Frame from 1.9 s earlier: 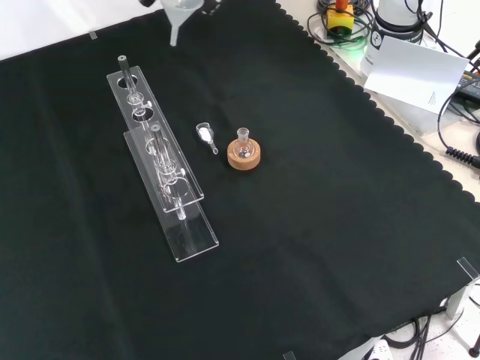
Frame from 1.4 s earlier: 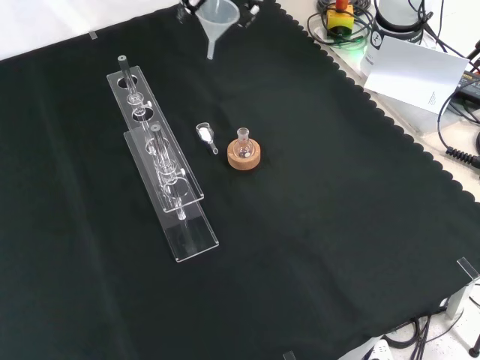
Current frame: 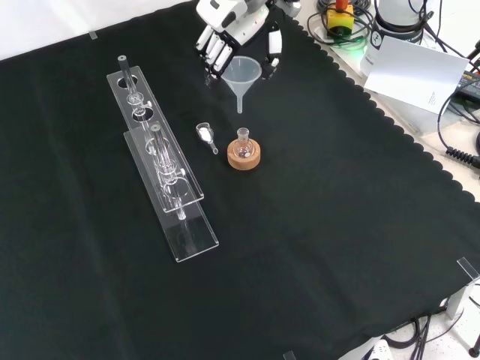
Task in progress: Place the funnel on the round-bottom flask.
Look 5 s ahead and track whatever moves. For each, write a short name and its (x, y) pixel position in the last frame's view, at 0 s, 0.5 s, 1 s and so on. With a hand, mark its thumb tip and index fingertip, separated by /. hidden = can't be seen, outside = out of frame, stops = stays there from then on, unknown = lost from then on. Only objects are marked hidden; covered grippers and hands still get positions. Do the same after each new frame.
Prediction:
translucent plastic funnel: (241, 77) (246, 88) (245, 91) (244, 92) (243, 94) (242, 95) (242, 97) (242, 99) (242, 101) (242, 107) (243, 110)
white five-fingered robot hand: (265, 76)/(218, 74) (270, 87)/(224, 85) (268, 90)/(223, 89) (267, 92)/(222, 91) (266, 93)/(221, 93) (265, 94)/(221, 94) (265, 96)/(221, 96) (265, 98)/(221, 98) (265, 101)/(221, 101) (265, 106)/(221, 108) (265, 110)/(221, 111)

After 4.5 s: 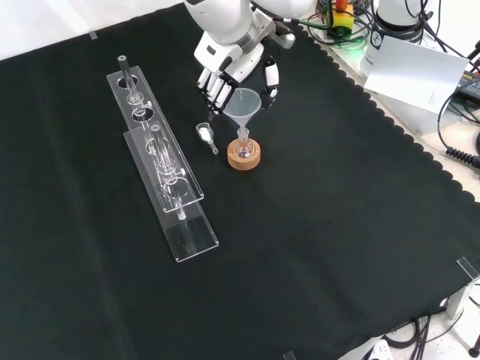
translucent plastic funnel: (242, 107) (243, 110) (245, 113) (245, 114) (245, 115) (247, 116) (251, 116) (251, 116) (250, 116) stops
white five-fingered robot hand: (265, 106)/(221, 108) (265, 110)/(221, 111) (268, 111)/(224, 115) (268, 111)/(223, 114) (268, 111)/(222, 115) (275, 113)/(219, 118) (279, 114)/(219, 119) (282, 110)/(220, 118) (278, 106)/(217, 116) (274, 106)/(215, 116) (272, 108)/(214, 117)

